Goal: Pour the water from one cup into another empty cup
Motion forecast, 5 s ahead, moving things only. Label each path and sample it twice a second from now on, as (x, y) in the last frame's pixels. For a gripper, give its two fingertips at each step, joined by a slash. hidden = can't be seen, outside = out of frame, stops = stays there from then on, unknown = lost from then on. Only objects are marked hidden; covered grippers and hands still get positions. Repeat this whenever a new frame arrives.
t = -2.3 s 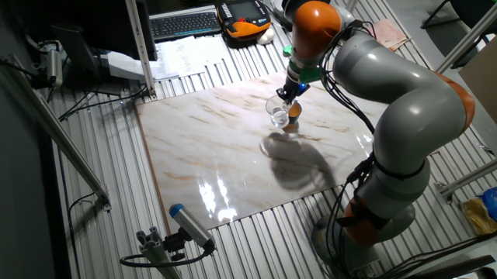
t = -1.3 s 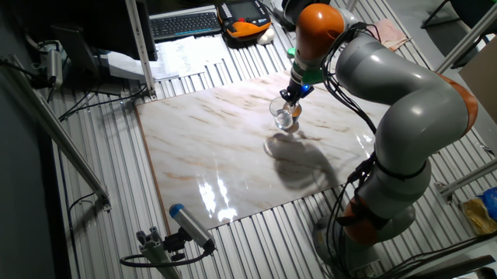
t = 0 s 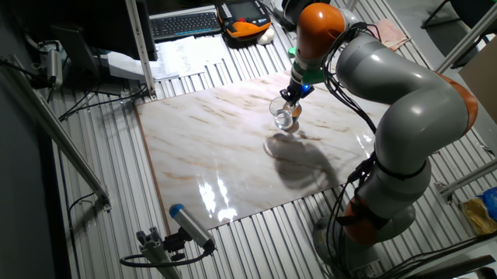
clear plastic measuring cup: (282, 112) (282, 112) (282, 112) (281, 112) (282, 112) (282, 112) (282, 112) (282, 112) (283, 112) (287, 109) (294, 104)
gripper: (290, 104)/(291, 104) (290, 104)/(291, 104) (290, 104)/(292, 104) (290, 104)/(291, 104) (291, 104)/(292, 104) (291, 104)/(292, 104) (291, 104)/(292, 104) (291, 104)/(292, 104) (291, 104)/(292, 103) (295, 99)/(296, 99) (302, 95)/(303, 95)

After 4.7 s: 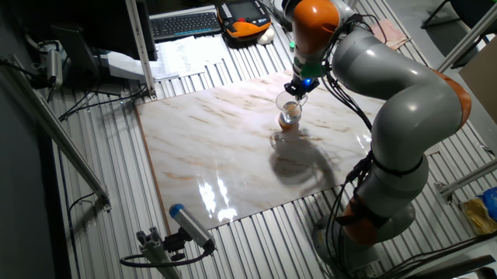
clear plastic measuring cup: (290, 107) (297, 102) (304, 99) (310, 97) (313, 96) (314, 96) (313, 96) stops
gripper: (297, 98)/(298, 98) (304, 93)/(306, 93) (311, 91)/(312, 91) (317, 90)/(318, 89) (321, 88)/(322, 88) (322, 88)/(323, 88) (320, 88)/(321, 88) (318, 88)/(319, 88) stops

